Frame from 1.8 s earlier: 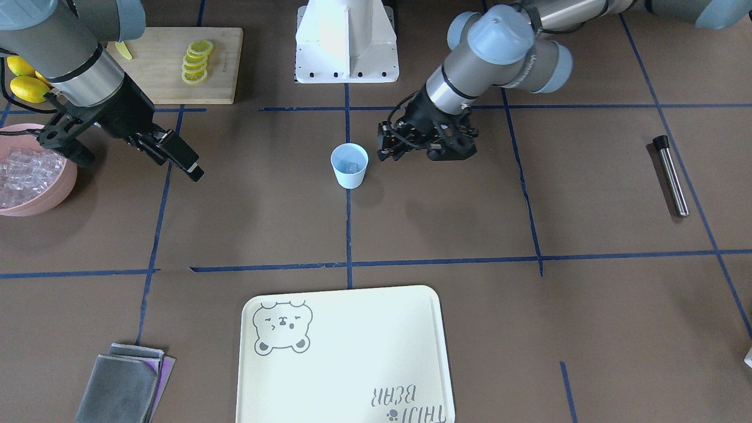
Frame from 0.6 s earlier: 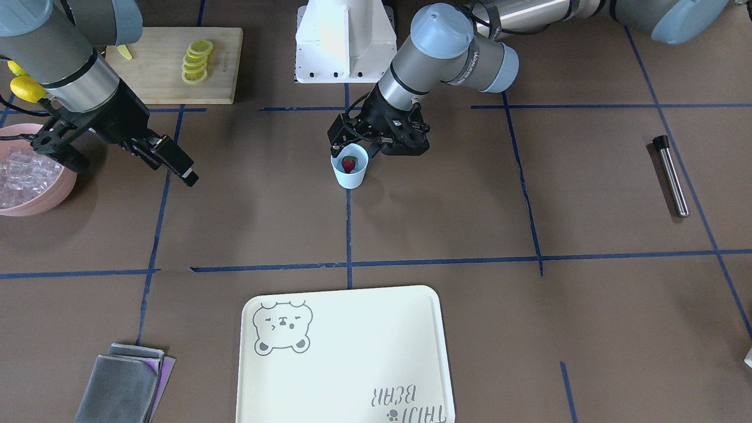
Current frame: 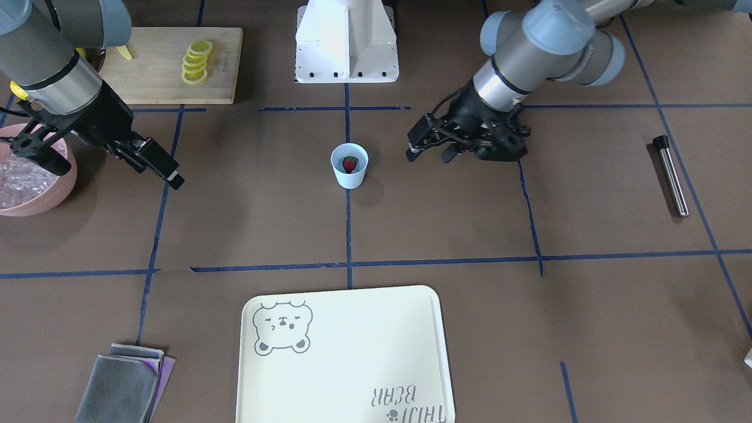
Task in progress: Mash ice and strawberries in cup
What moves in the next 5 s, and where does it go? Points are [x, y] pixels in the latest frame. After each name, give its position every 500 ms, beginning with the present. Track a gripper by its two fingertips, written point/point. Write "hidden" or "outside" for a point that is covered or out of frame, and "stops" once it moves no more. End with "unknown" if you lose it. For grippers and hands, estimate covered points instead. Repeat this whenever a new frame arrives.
steel muddler with black tip: [671, 175] [671, 175] [671, 175] [671, 175] [671, 175] [671, 175] [671, 175] [670, 176] [634, 167] [535, 140] [436, 113]
robot's left gripper: [441, 159]/[408, 157] [578, 178]/[546, 172] [687, 200]/[652, 196] [715, 200]/[680, 201] [697, 202]/[661, 205] [696, 198]/[661, 201] [695, 196]/[663, 198] [688, 197]/[668, 198] [675, 201]/[663, 201] [614, 192]/[601, 188] [434, 135]/[423, 123]
robot's right gripper: [180, 185]/[147, 170] [151, 185]/[118, 171] [111, 186]/[76, 174] [108, 183]/[73, 171] [109, 182]/[74, 171] [109, 181]/[74, 170] [110, 181]/[75, 170] [111, 179]/[76, 168] stops

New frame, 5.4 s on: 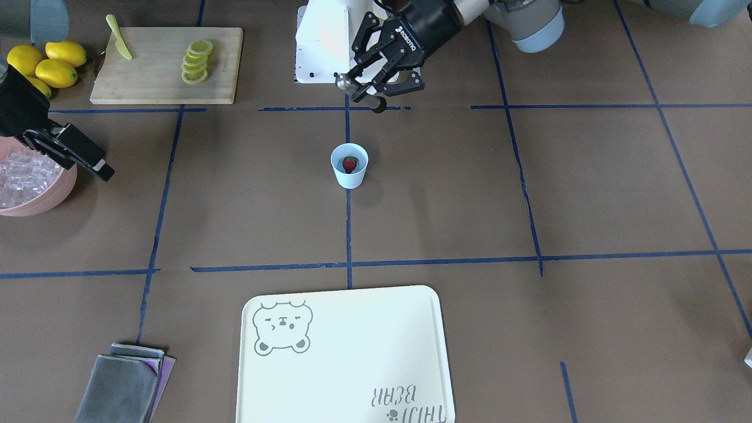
steel muddler with black tip: [360, 93] [348, 109] [337, 126] [336, 133] [340, 137] [339, 135] [338, 133] [383, 148] [477, 183] [571, 218] [631, 216]
robot's left gripper: [352, 100]/[342, 86] [324, 107]/[315, 95] [326, 125]/[316, 114] [328, 132]/[319, 122] [330, 138]/[322, 128] [321, 125]/[313, 114] [313, 117]/[304, 107] [345, 157]/[334, 149] [420, 202]/[407, 197] [561, 236]/[546, 231] [661, 230]/[646, 229]

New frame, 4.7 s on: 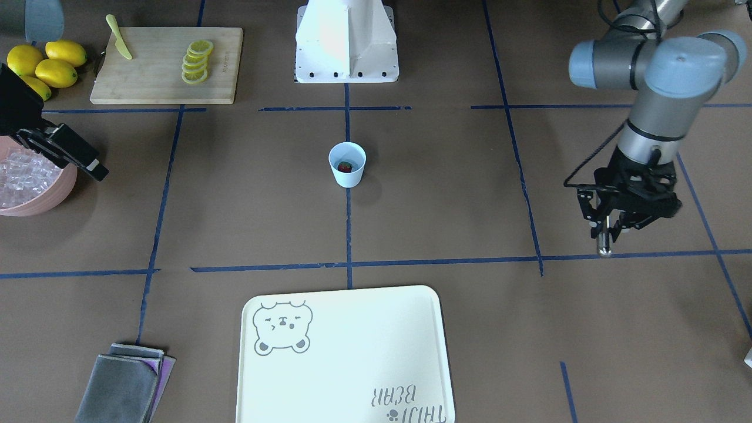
steel muddler with black tip: [604, 230] [645, 208] [676, 192] stops
robot's left gripper: [605, 238]/[589, 234] [677, 224]/[662, 224] [689, 214]/[676, 216] [694, 211]/[681, 212] [694, 212]/[681, 213] [694, 212]/[680, 213] [702, 211]/[673, 213] [709, 203]/[668, 205] outside/[719, 178] outside outside
robot's right gripper: [104, 176]/[70, 165] [98, 175]/[63, 164] [97, 175]/[63, 163] [97, 175]/[62, 163] [97, 174]/[63, 163] [98, 174]/[64, 163] [99, 174]/[64, 163] [97, 174]/[62, 163] [38, 176]/[1, 169] outside outside

